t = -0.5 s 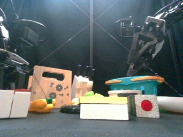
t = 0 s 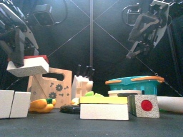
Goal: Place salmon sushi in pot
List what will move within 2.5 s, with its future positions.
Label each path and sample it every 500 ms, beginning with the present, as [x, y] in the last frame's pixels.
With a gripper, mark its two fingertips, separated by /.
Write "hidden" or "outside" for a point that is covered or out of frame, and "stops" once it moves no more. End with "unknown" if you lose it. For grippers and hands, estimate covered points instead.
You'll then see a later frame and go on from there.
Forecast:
red and white toy sushi: [29, 66] [76, 65] [112, 75] [120, 81] [122, 84] [122, 87]
left gripper: [19, 66]/[34, 66] [73, 67]/[76, 66] [111, 78]/[109, 77] [121, 84]/[118, 83] [123, 87]/[119, 86] [123, 90]/[119, 88]
right gripper: [130, 40]/[128, 57] [146, 51]/[143, 66] [157, 64]/[154, 77] [161, 65]/[159, 79] [162, 62]/[160, 76] [162, 58]/[160, 73]

